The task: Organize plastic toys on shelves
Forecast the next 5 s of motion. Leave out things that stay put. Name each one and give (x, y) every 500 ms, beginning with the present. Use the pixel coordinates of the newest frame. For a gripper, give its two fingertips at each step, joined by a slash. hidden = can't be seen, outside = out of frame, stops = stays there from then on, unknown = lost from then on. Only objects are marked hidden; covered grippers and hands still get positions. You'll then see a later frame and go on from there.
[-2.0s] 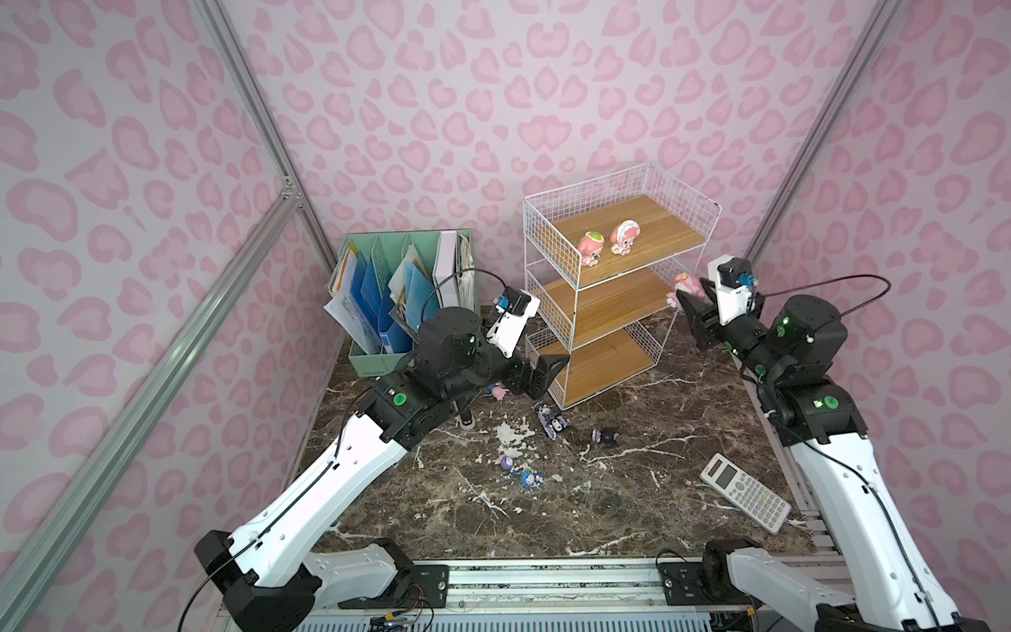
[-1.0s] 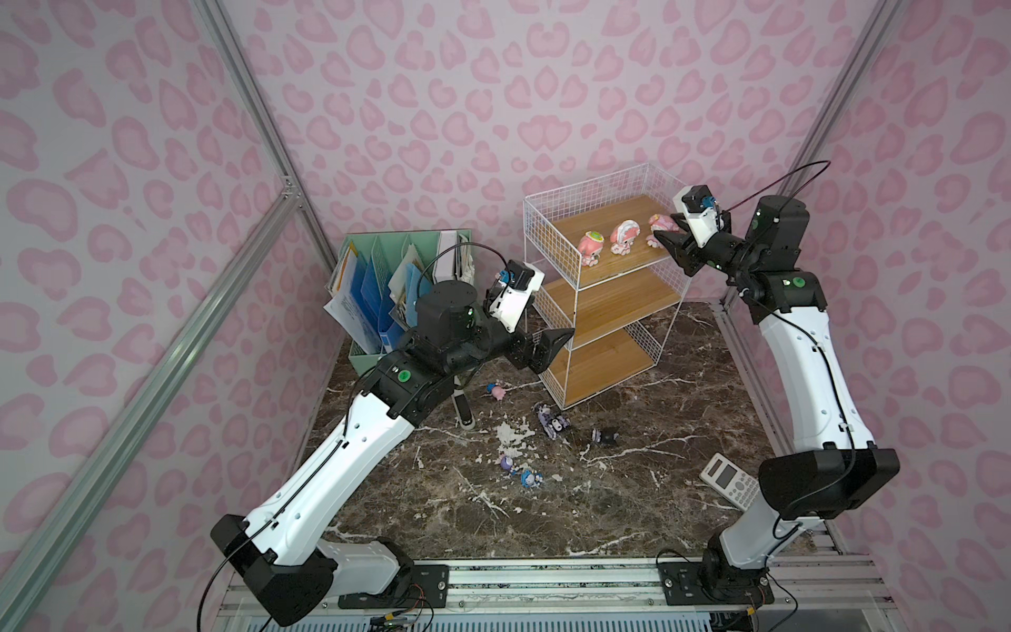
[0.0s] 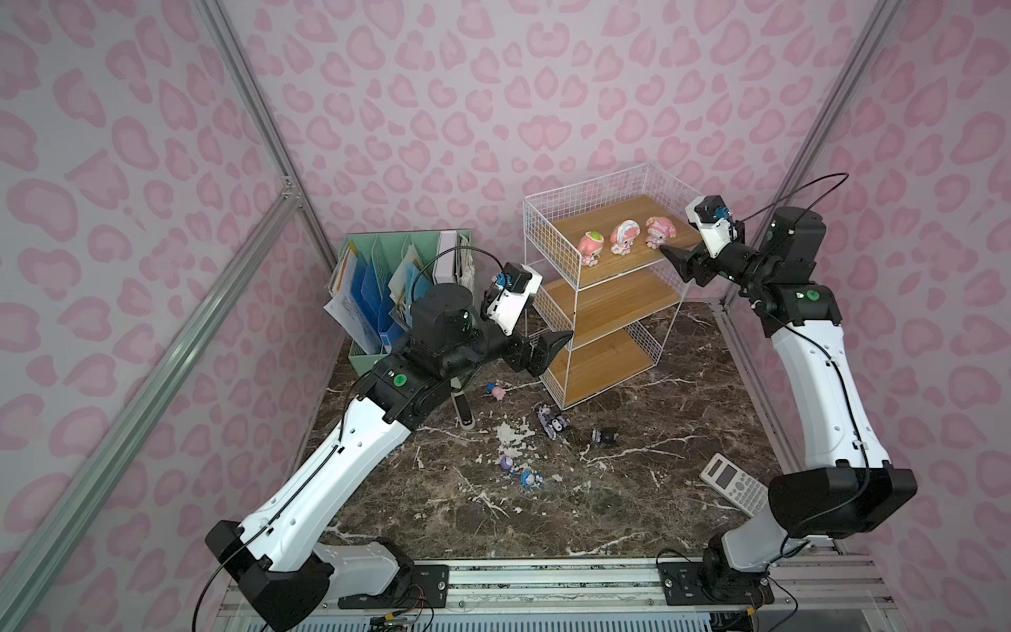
robot's left gripper: (533, 299)/(569, 333) (534, 300)/(570, 333) (535, 301)/(570, 334) (534, 302)/(569, 336) (509, 351)/(547, 373) (488, 426)/(523, 438) (513, 437)/(544, 457) (523, 437)/(553, 458) (529, 434)/(558, 457) (547, 431)/(571, 464) (586, 414)/(598, 453)
robot's right gripper: (661, 247)/(688, 221) (668, 238)/(697, 216) (669, 233)/(697, 212) (670, 227)/(699, 207) (653, 279)/(689, 255) (612, 409)/(640, 401) (618, 446)/(632, 448) (612, 446)/(621, 448) (611, 445)/(614, 446) (611, 438)/(612, 439) (605, 450)/(605, 450)

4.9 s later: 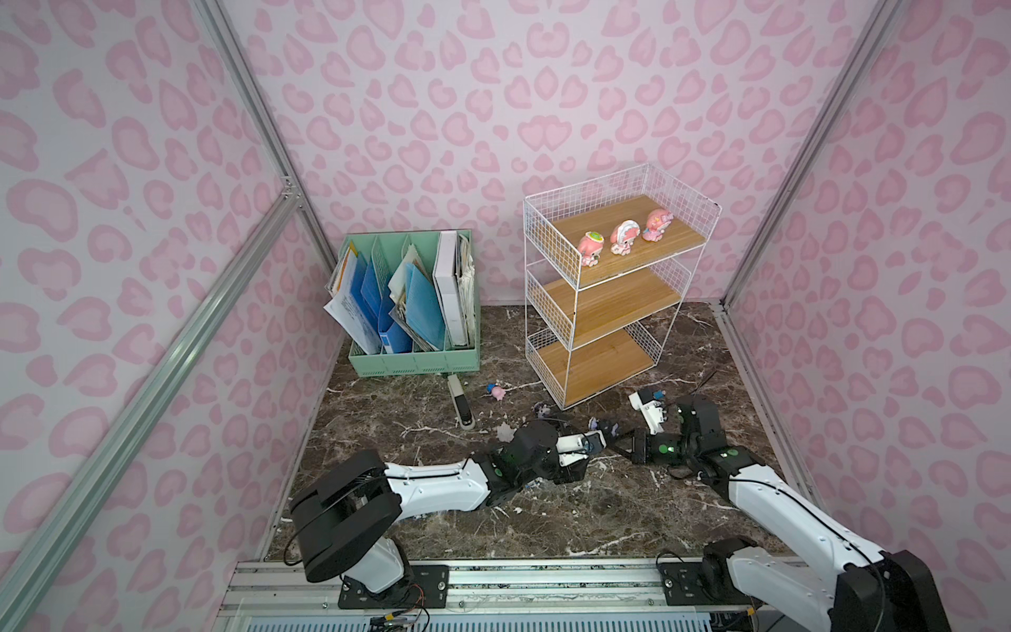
black and purple toy figurine: (602, 428) (603, 446) (605, 449) (593, 433) (566, 405) stops
robot's left gripper: (576, 417)/(590, 456) (593, 418)/(601, 449) (596, 428)/(598, 440) (585, 416)/(589, 426) (570, 408)/(573, 420) (574, 416)/(575, 428) stops
robot's right gripper: (607, 444)/(608, 444) (604, 454)/(605, 454) (603, 455)/(604, 455) (603, 439)/(613, 434) (602, 440)/(617, 401) (577, 432)/(582, 399) (574, 426)/(579, 399) (573, 422)/(579, 398) stops

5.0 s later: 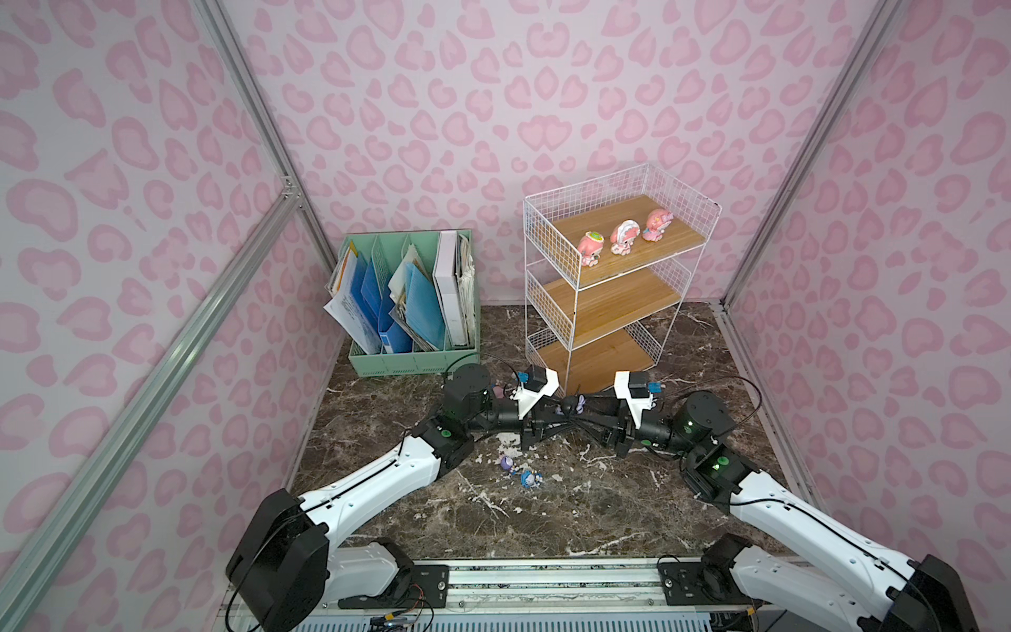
black and purple toy figurine: (570, 404) (572, 406) (572, 406) (571, 405) (570, 406) (597, 381) (598, 340) (587, 322) (581, 319) stops
robot's left gripper: (577, 414)/(578, 425) (577, 413)/(579, 426) (577, 416)/(579, 426) (577, 415)/(579, 426) (577, 410)/(580, 431) (555, 393)/(571, 424) (506, 366)/(543, 385) (494, 370)/(533, 386) stops
robot's right gripper: (569, 416)/(573, 399) (572, 416)/(576, 399) (574, 417)/(581, 392) (573, 413)/(577, 397) (576, 411)/(580, 397) (598, 385)/(606, 373) (599, 341)/(609, 332) (584, 323)/(594, 315) (575, 321)/(585, 313) stops

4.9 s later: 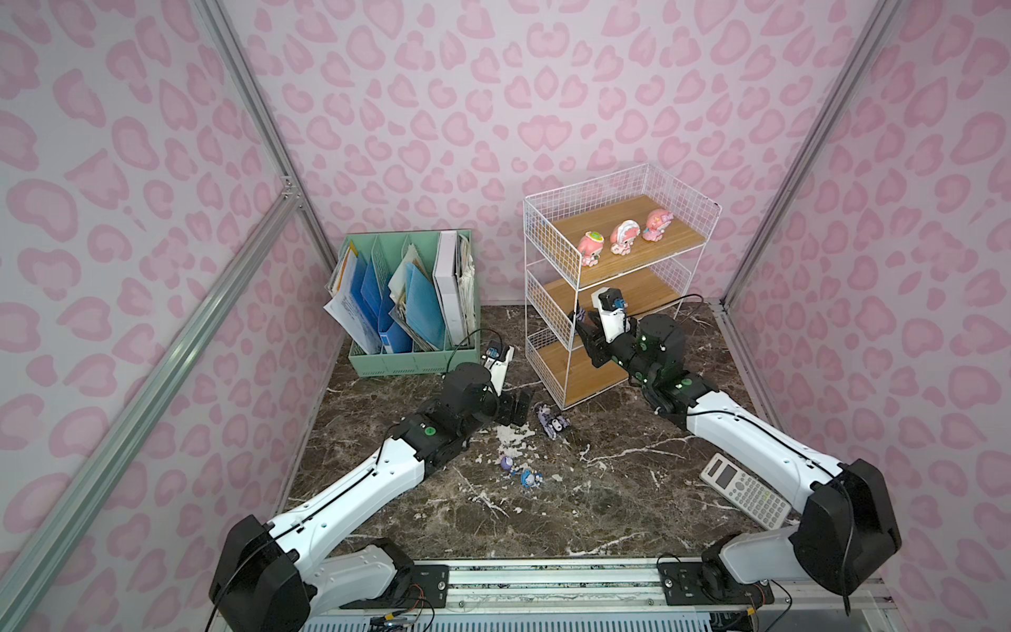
robot's left gripper: (496, 373)/(534, 388) (495, 373)/(534, 388) (496, 374)/(534, 390) (496, 374)/(534, 390) (497, 375)/(535, 390) (497, 375)/(535, 391) (493, 408)/(530, 421) (506, 415)/(540, 428) (509, 416)/(542, 429) (515, 419)/(545, 431) (537, 418)/(558, 427)
robot's right gripper: (574, 323)/(587, 314) (591, 328)/(604, 321) (587, 327)/(595, 323) (584, 328)/(592, 324) (581, 330)/(589, 325) (586, 329)/(595, 324) (596, 418)/(609, 412) (575, 424)/(584, 422) (573, 426)/(579, 427) stops

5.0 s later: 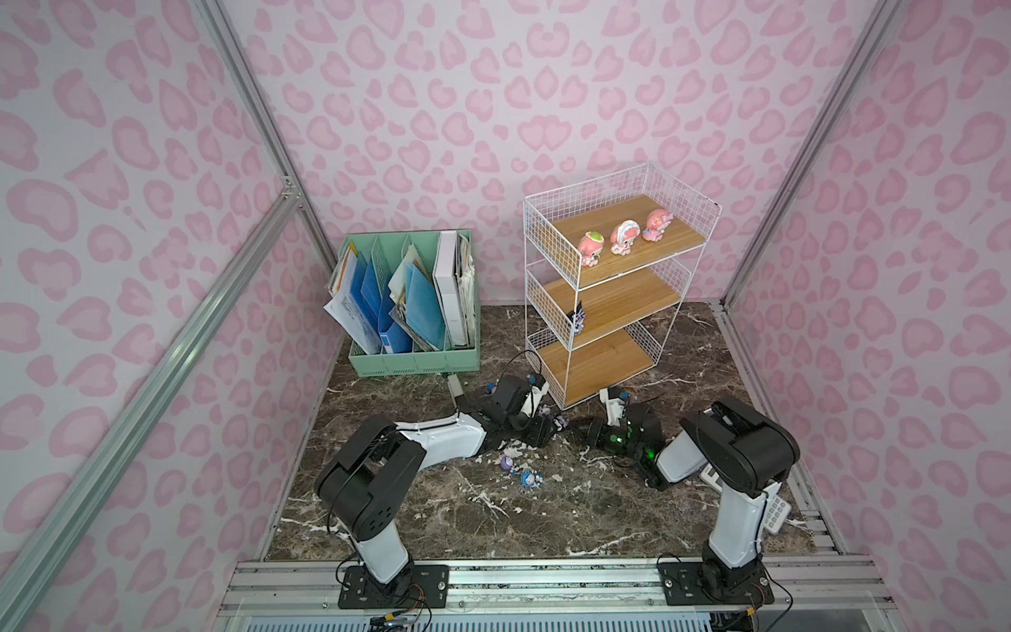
robot's left gripper: (539, 419)/(559, 427) (552, 430)/(563, 435) (553, 431)/(565, 436) (549, 424)/(564, 429) (552, 425)/(566, 429) (553, 434)/(560, 436) (551, 427)/(559, 433) stops
robot's right gripper: (569, 424)/(573, 426) (567, 424)/(570, 426) (569, 423)/(570, 423) (574, 414)/(576, 415) (571, 419)/(575, 421) (573, 425)/(579, 427) (560, 413)/(568, 413) (559, 415)/(572, 419) stops

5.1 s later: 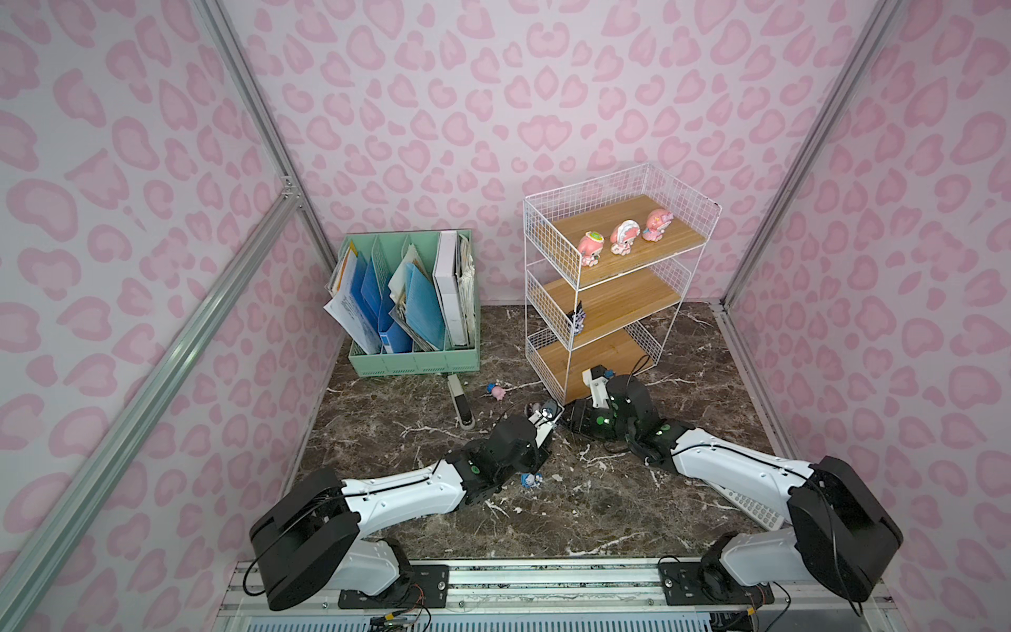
black and lilac toy figurine: (558, 423) (575, 411) (593, 399) (615, 346) (615, 320) (609, 315) (605, 313) (603, 311) stops
robot's left gripper: (545, 422)/(554, 431) (544, 419)/(562, 437) (528, 392)/(558, 414) (514, 359)/(553, 377) (518, 359)/(557, 377) (520, 359)/(558, 378) (520, 359)/(558, 377) (520, 359)/(558, 377) (519, 359)/(557, 377) (519, 360)/(557, 378) (514, 368)/(552, 386)
robot's right gripper: (552, 414)/(559, 418) (559, 410)/(567, 412) (589, 398)/(599, 392) (623, 340)/(635, 332) (615, 312)/(626, 303) (604, 312)/(615, 303) (605, 309)/(615, 302) (601, 306)/(610, 299) (595, 306)/(605, 298) (593, 308)/(607, 297) (600, 317)/(624, 298)

